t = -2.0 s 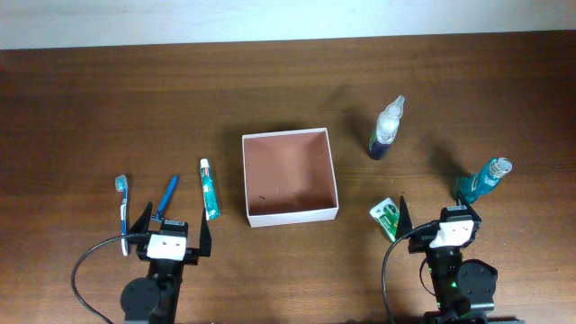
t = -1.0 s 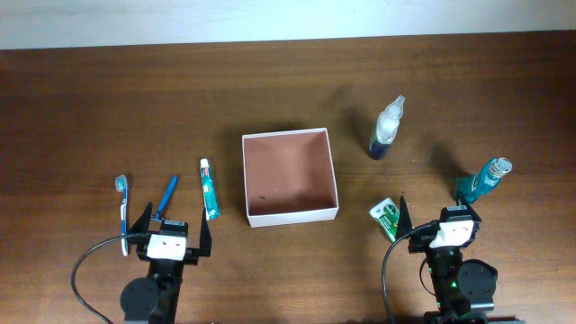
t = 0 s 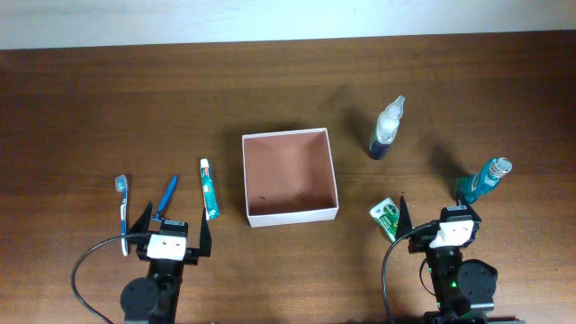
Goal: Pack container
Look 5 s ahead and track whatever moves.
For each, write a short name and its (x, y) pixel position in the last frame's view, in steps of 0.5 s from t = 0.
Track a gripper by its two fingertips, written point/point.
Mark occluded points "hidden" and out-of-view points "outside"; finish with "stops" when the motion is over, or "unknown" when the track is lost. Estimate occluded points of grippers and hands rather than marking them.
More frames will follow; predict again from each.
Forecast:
robot's right gripper: (403, 198)/(451, 193) (403, 198)/(451, 193) (403, 198)/(451, 193) (403, 198)/(451, 193) (403, 198)/(451, 193) (403, 198)/(451, 193) (392, 202)/(438, 191) (376, 210)/(416, 192) (415, 177)/(466, 169) (398, 122)/(445, 126) (383, 107)/(424, 116)

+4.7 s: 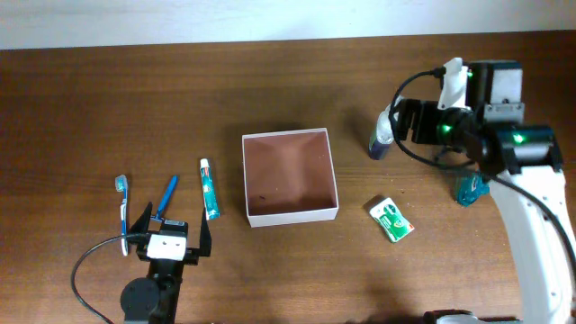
clear pump bottle with purple liquid: (386, 130) (386, 130) (386, 130) (386, 130) (386, 130) (386, 130) (389, 131) (391, 130) (363, 138) (334, 146) hidden
robot's right gripper: (390, 114)/(434, 118) (379, 102)/(421, 112) (376, 102)/(418, 117) (378, 105)/(407, 116) (378, 107)/(407, 118) (386, 111)/(405, 117) (389, 113)/(401, 115) (394, 108)/(403, 109) (368, 105)/(379, 104) (331, 113)/(342, 111) (310, 121)/(320, 119)

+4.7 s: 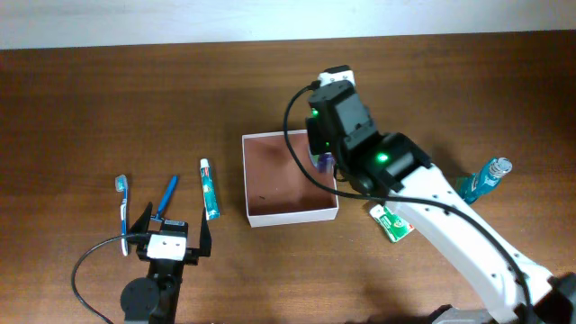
robot's right gripper: (319, 113)/(330, 111) (309, 123)/(318, 121) (308, 119)/(317, 117) (309, 120)/(319, 118) (304, 121)/(326, 116) (311, 132)/(325, 131) (310, 131)/(322, 129) (302, 133)/(331, 126) (369, 144)/(407, 144) (484, 152)/(530, 180) (484, 149)/(525, 173)

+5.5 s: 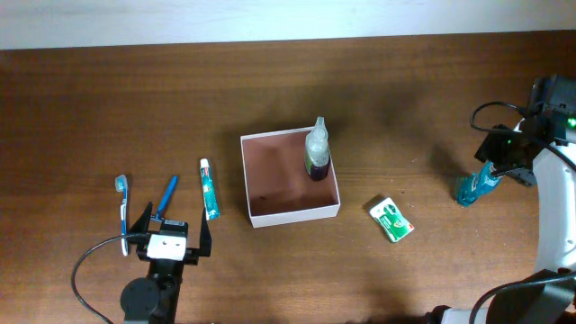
blue mouthwash bottle: (481, 182) (481, 182) (481, 182) (480, 184) (461, 180) (414, 169) (370, 166) (338, 174) (326, 178) (328, 181) (327, 183)
robot's right gripper: (484, 154)/(511, 170) (488, 155)/(515, 170) (489, 160)/(506, 170) (490, 162)/(501, 168) (494, 163)/(505, 169) (422, 146)/(433, 147) (364, 144)/(376, 143) (327, 151)/(339, 148) (318, 155)/(330, 152) (320, 160)/(331, 157) (318, 163)/(329, 160)

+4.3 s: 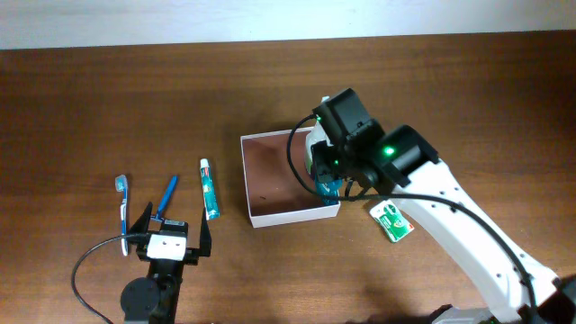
robot's right gripper: (322, 157)/(333, 155) (319, 163)/(330, 160) (316, 163)/(333, 159) (326, 161)/(349, 157) (400, 166)/(425, 169) (384, 204)/(415, 208) (375, 214)/(415, 214) (376, 224)/(412, 223) (370, 216)/(403, 220) (370, 221)/(407, 230) (376, 224)/(415, 231)

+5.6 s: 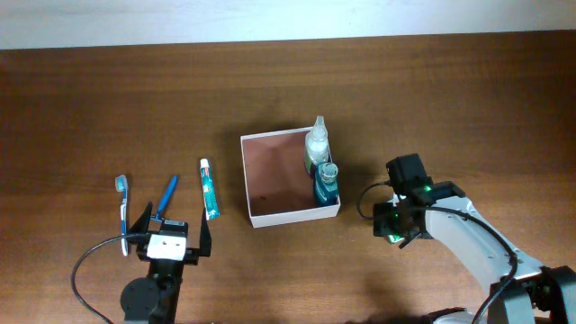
green and white soap pack: (393, 221) (399, 221) (405, 221) (410, 220) (415, 217) (420, 203) (419, 203) (410, 214) (408, 214) (409, 211) (410, 209)
robot's right gripper: (379, 226)/(412, 228) (375, 227)/(403, 228) (388, 220)/(414, 225) (399, 221)/(420, 226) (406, 221)/(416, 223) (412, 194)/(420, 196) (412, 195)/(420, 198) (399, 209)/(422, 215) (397, 206)/(420, 211) (398, 206)/(414, 209) (401, 206)/(412, 208)

